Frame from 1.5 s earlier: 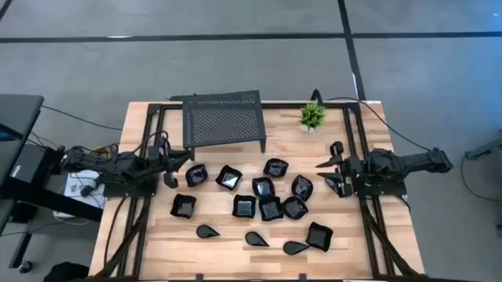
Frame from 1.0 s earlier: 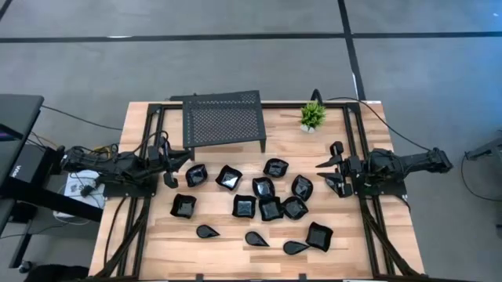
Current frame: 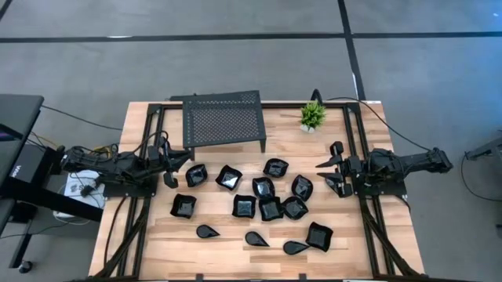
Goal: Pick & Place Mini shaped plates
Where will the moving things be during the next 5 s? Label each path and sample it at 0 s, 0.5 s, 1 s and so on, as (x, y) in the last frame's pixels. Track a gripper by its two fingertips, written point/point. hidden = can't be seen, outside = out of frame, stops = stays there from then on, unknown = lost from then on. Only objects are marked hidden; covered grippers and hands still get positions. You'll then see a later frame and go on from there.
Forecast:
robot's left gripper: (191, 152)/(192, 155) (191, 152)/(192, 155) (191, 152)/(192, 155) (191, 152)/(192, 155) (191, 152)/(192, 155) (191, 152)/(192, 155) (190, 152)/(191, 154) (195, 155)/(195, 159) (207, 172)/(209, 178) (200, 178)/(203, 183) (200, 179)/(203, 185)
robot's right gripper: (316, 173)/(315, 167) (316, 173)/(315, 167) (316, 173)/(315, 167) (316, 173)/(315, 167) (316, 173)/(315, 167) (316, 173)/(315, 167) (316, 173)/(315, 167) (327, 163)/(327, 156) (331, 158)/(331, 151) (304, 150)/(305, 138) (276, 142)/(279, 130)

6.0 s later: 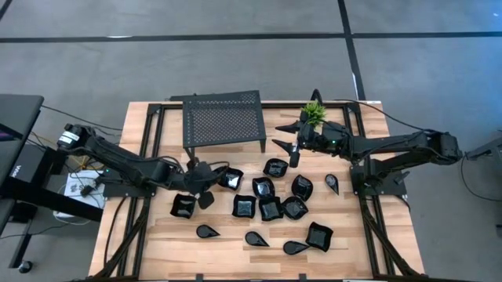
black leaf-shaped plate: (198, 173) (212, 134) (194, 117) stops
black leaf-shaped plate: (275, 168) (275, 168) (275, 168) (275, 168) (275, 168) (275, 168) (275, 168) (281, 169) (279, 165) (260, 166) (238, 193)
robot's left gripper: (218, 182)/(218, 182) (214, 141)/(214, 141) (196, 126)/(196, 127) (198, 123)/(200, 126) (211, 146)/(213, 150) (224, 174)/(224, 179) (224, 171)/(225, 176) (224, 171)/(225, 176) (225, 171)/(225, 176) (225, 172)/(225, 177) (230, 185)/(228, 193)
robot's right gripper: (272, 138)/(275, 127) (272, 138)/(275, 127) (272, 138)/(275, 128) (272, 138)/(275, 128) (272, 142)/(274, 132) (275, 162)/(277, 153) (277, 181)/(278, 173) (280, 179)/(280, 171) (279, 173)/(279, 172) (261, 176)/(261, 176) (244, 202)/(244, 202)

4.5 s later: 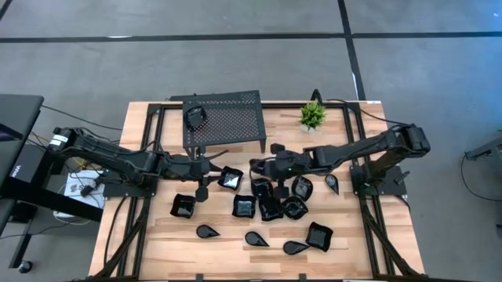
black leaf-shaped plate: (260, 166) (238, 193) (237, 193) (232, 197) (228, 201) (218, 178) (206, 148) (195, 119) (193, 113) stops
robot's left gripper: (225, 172)/(225, 177) (230, 185)/(228, 193) (231, 193)/(229, 198) (230, 197)/(230, 198) (227, 204)/(227, 204) (224, 180)/(224, 180) (197, 116)/(197, 117) (194, 122)/(194, 123) (194, 116)/(197, 119) (194, 121)/(196, 123) (196, 114)/(198, 116)
robot's right gripper: (261, 176)/(261, 176) (244, 202)/(244, 202) (244, 202)/(244, 202) (243, 200)/(241, 196) (242, 196)/(237, 184) (269, 158)/(270, 144) (268, 149)/(271, 137) stops

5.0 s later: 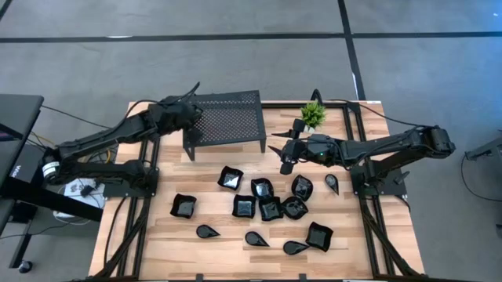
robot's left gripper: (196, 114)/(198, 116) (188, 120)/(190, 126) (190, 121)/(192, 127) (187, 117)/(190, 123) (187, 118)/(189, 125) (192, 120)/(192, 120) (197, 119)/(197, 119) (191, 114)/(191, 114) (196, 118)/(197, 118) (202, 118)/(202, 119) (197, 114)/(200, 117)

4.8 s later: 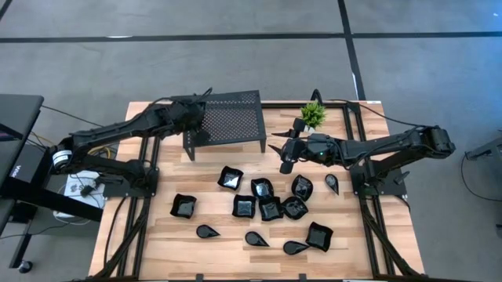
robot's left gripper: (200, 119)/(202, 121) (201, 111)/(204, 116) (200, 114)/(203, 117) (199, 111)/(199, 111) (197, 108)/(197, 108) (199, 107)/(200, 107) (198, 99)/(201, 100) (180, 116)/(181, 117) (218, 163)/(218, 163) (243, 190)/(242, 195) (268, 185)/(267, 191)
robot's right gripper: (268, 145)/(271, 135) (268, 145)/(271, 135) (268, 145)/(271, 135) (268, 145)/(271, 135) (268, 145)/(271, 135) (268, 145)/(271, 135) (268, 145)/(271, 135) (268, 145)/(271, 135) (266, 152)/(268, 144) (261, 168)/(262, 156) (275, 173)/(277, 163)

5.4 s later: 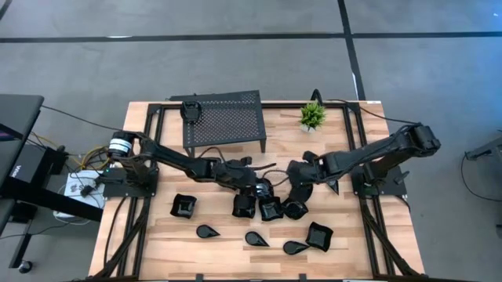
black square plate: (244, 206) (244, 206) (244, 206) (244, 206) (244, 206) (244, 206) (244, 207) (244, 208) (243, 216) (244, 221) (244, 221)
robot's left gripper: (262, 184)/(262, 190) (258, 187)/(257, 193) (254, 198)/(252, 203) (257, 194)/(255, 200) (257, 194)/(256, 199) (258, 195)/(257, 201) (258, 196)/(256, 202) (248, 217)/(245, 222) (241, 226)/(238, 231) (245, 212)/(243, 217) (240, 210)/(239, 215)
robot's right gripper: (291, 184)/(294, 176) (274, 189)/(275, 182) (271, 200)/(272, 193) (271, 201)/(271, 194) (274, 194)/(274, 187) (271, 193)/(271, 186) (269, 199)/(268, 193) (271, 210)/(269, 204) stops

